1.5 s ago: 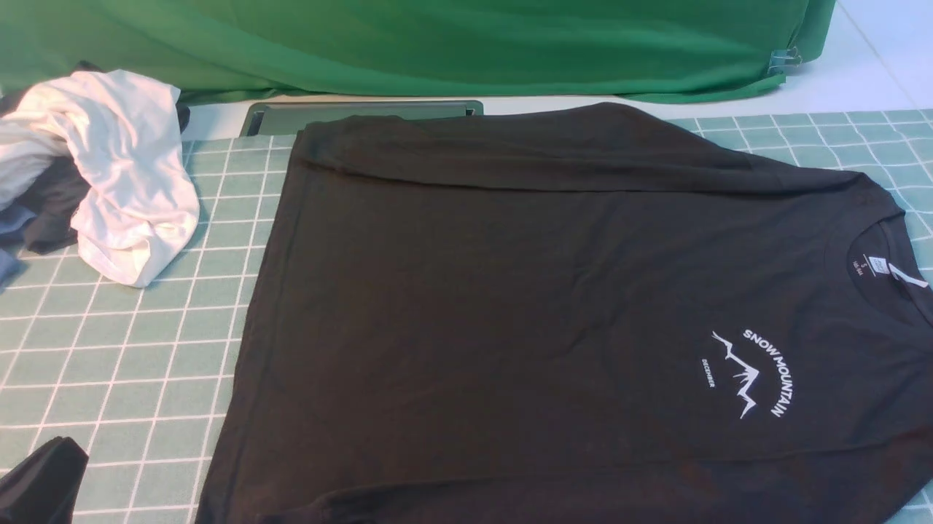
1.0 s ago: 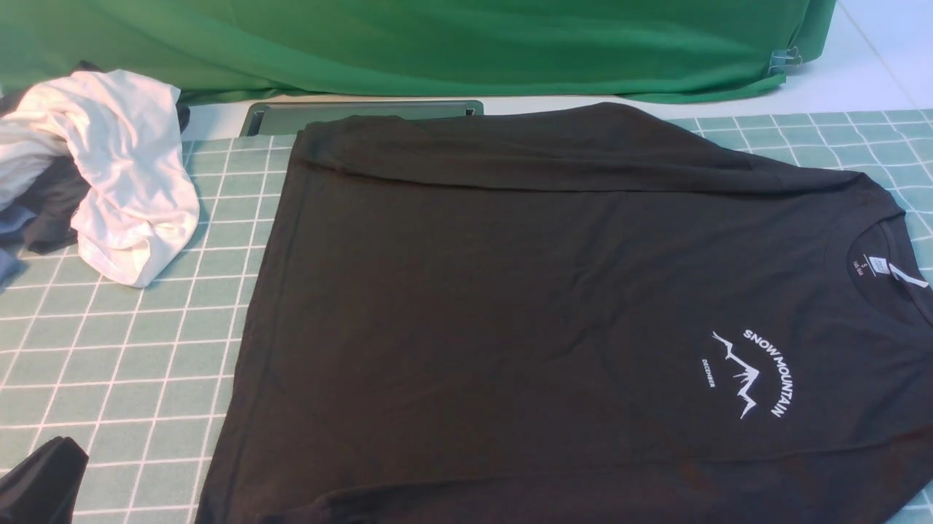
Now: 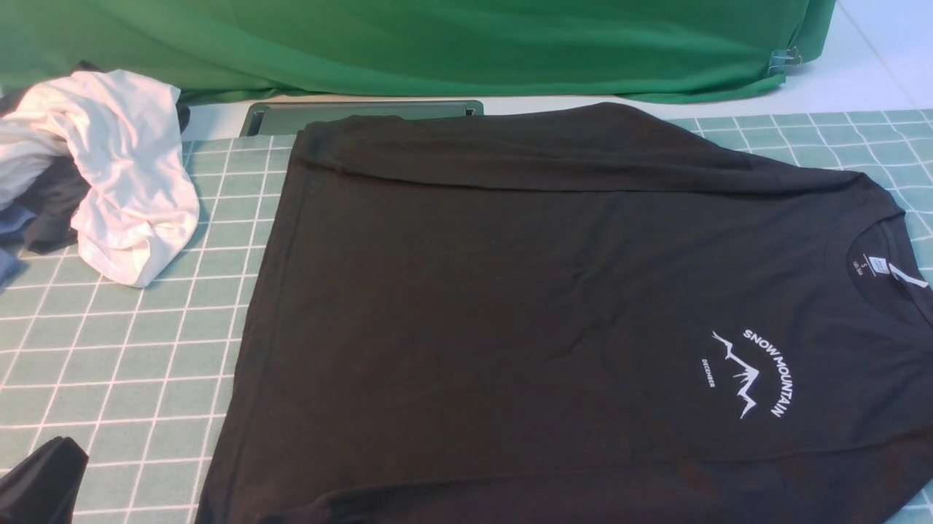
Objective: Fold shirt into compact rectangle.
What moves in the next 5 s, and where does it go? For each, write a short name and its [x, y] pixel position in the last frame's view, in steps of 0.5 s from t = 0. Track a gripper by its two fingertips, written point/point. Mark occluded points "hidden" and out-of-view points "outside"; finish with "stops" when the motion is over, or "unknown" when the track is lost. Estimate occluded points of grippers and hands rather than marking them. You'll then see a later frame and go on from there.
robot's left gripper: [62, 456]/[65, 456] [57, 456]/[60, 456] [56, 456]/[59, 456] [56, 456]/[59, 456] [109, 445]/[109, 443] outside outside outside outside outside [271, 522]/[316, 521]
robot's right gripper: outside outside outside outside outside outside [883, 377]/[886, 374] [857, 367]/[861, 365] [855, 364]/[862, 360] stops

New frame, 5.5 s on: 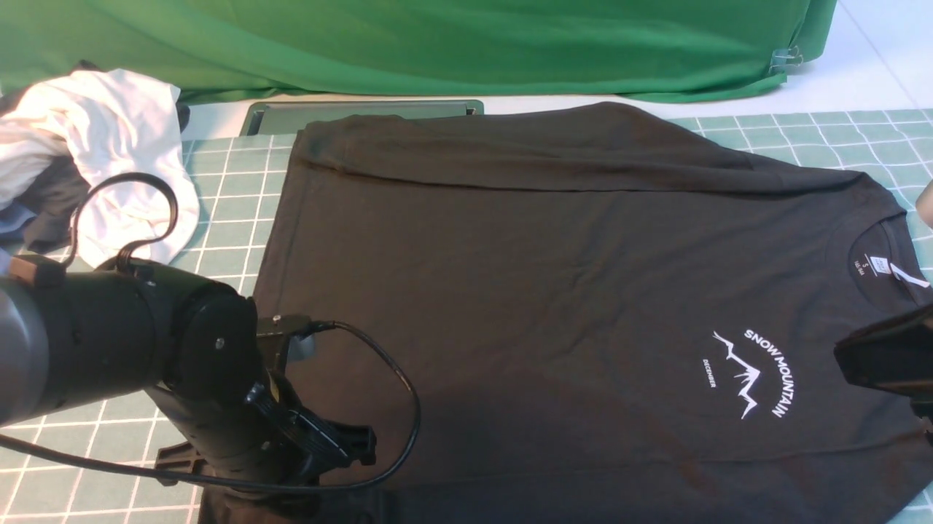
black long-sleeve shirt: [566, 332] [563, 330] [539, 314] [539, 313] [539, 313] [539, 313] [539, 313] [539, 313] [539, 314] stops
robot's left gripper: [299, 505]/[312, 504] [288, 367]/[291, 366] [243, 171]/[245, 170] [269, 219]/[271, 218] [263, 140]/[294, 124] [331, 180]/[356, 162] [345, 162]/[366, 143] [354, 168]/[365, 156] [359, 130]/[360, 129] [342, 143]/[344, 142] [319, 266]/[321, 265]
robot's right gripper: [850, 362]/[864, 353] [846, 352]/[862, 341] [844, 348]/[862, 335] [842, 338]/[861, 324] [838, 324]/[859, 309] [836, 310]/[858, 295] [833, 297]/[857, 282] [833, 298]/[858, 281] [832, 298]/[859, 280] [835, 323]/[862, 306] [835, 326]/[863, 310]

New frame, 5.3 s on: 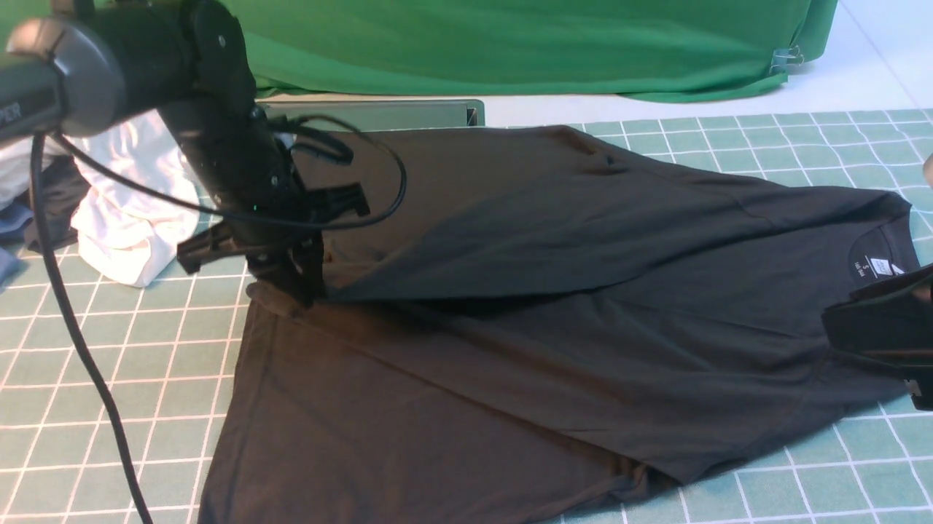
black long-sleeve shirt: [539, 323] [539, 323] [539, 323] [539, 323] [539, 323] [536, 325] [533, 326] [531, 326] [530, 326] [535, 336] [547, 347]
robot's left gripper: [313, 296]/[315, 295] [274, 309]/[318, 297] [181, 489]/[251, 470] outside/[260, 515] outside/[257, 506] outside [196, 503]/[199, 502] [187, 504]/[190, 504] [188, 504]/[190, 504] [175, 507]/[178, 507] outside
robot's right gripper: [836, 328]/[863, 311] [836, 327]/[863, 310] [836, 327]/[863, 310] [835, 323]/[862, 307] [834, 320]/[862, 303] [804, 368]/[829, 346] [729, 470]/[749, 442] [672, 511]/[693, 449] [668, 497]/[682, 445] [687, 477]/[689, 468] outside

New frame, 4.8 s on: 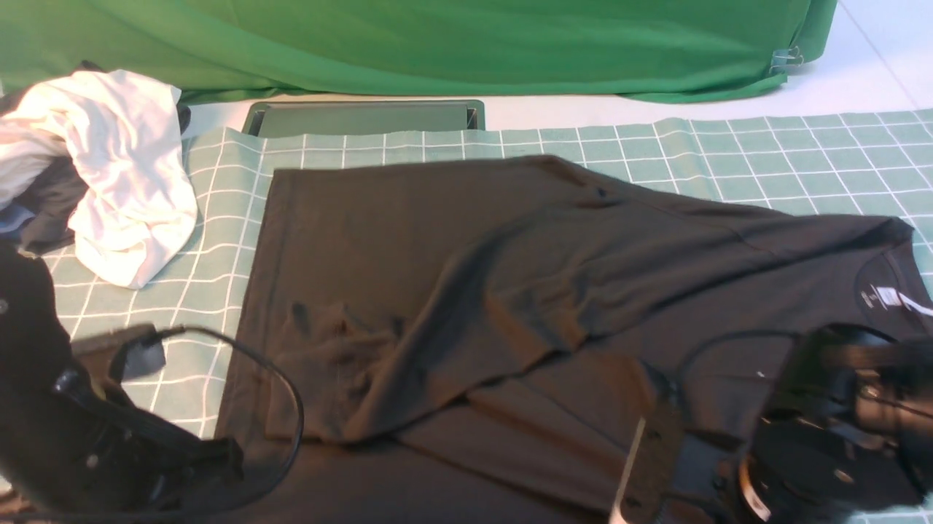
black long-sleeve shirt: [547, 357] [549, 328] [551, 300] [554, 279] [554, 276] [554, 274] [554, 271] [554, 266] [553, 258] [552, 249] [551, 242]
robot's left gripper: outside [190, 462]/[192, 461] [204, 320]/[206, 319] [251, 219]/[253, 218] [268, 268]/[284, 264] [269, 281]/[312, 280] [307, 284]/[313, 283] [290, 194]/[294, 194] [266, 164]/[269, 163] [269, 170]/[272, 169] [259, 171]/[272, 166]
robot's right gripper: outside [720, 450]/[724, 441] [687, 260]/[692, 254] [650, 200]/[655, 195] [651, 199]/[656, 194] [651, 199]/[656, 194] [651, 199]/[656, 195] [663, 192]/[669, 187] [622, 160]/[627, 156] [596, 157]/[602, 153] [592, 146]/[613, 130]

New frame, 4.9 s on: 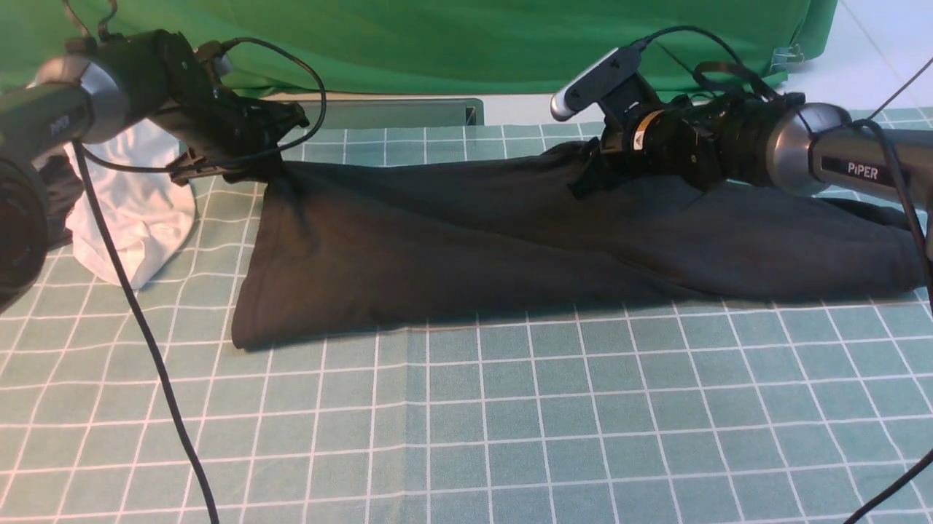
robot's left gripper: [270, 173]/[277, 170] [202, 76]/[249, 60] [291, 113]/[293, 113] [289, 220]/[291, 219] [287, 220]/[288, 219] [284, 221]/[286, 220] [281, 221]/[283, 221] [281, 221]/[283, 220] [270, 226]/[292, 216] [265, 229]/[296, 216] [231, 330]/[266, 314]
robot's right gripper: [584, 162]/[609, 144] outside [909, 93]/[912, 92] outside [853, 240]/[915, 246] [895, 175]/outside [867, 241]/[869, 241] outside [855, 246]/[916, 250] [868, 258]/[900, 260] [890, 260]/[897, 261]

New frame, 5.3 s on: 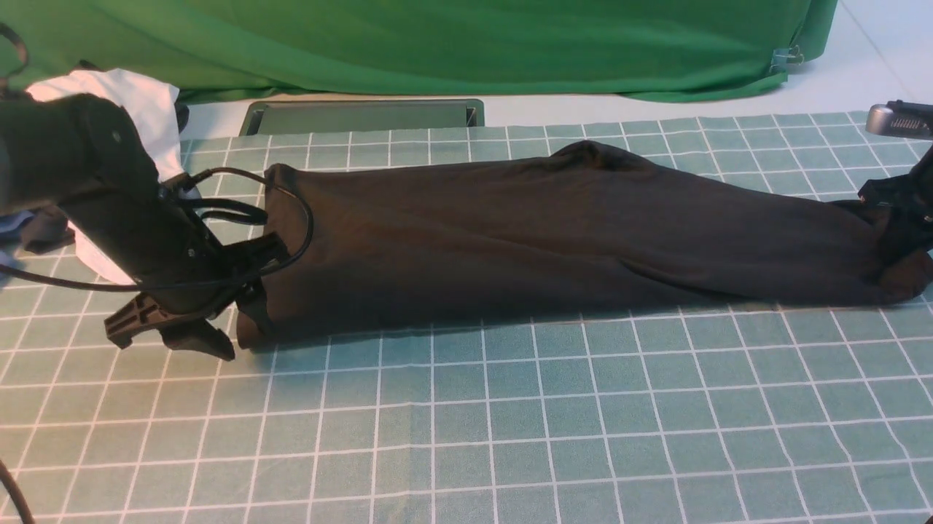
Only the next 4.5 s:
black long-sleeve shirt: [553, 243] [555, 243] [576, 262] [595, 334] [601, 361] [631, 364] [627, 363] [608, 361] [565, 365] [558, 367]
robot's left gripper: [235, 347]/[267, 331] [256, 333]/[283, 317] [271, 348]/[273, 347] [281, 431]/[284, 430] [242, 448]/[252, 446] [210, 378]/[275, 367] [215, 324]/[268, 315] [198, 209]/[200, 209] [210, 203]/[212, 202] [216, 188]/[218, 187]
robot's right gripper: [891, 259]/[898, 260] [891, 259]/[898, 260] [921, 277]/[928, 278] outside outside outside outside [721, 219]/[730, 220] [472, 258]/[484, 258] [444, 282]/[490, 279]

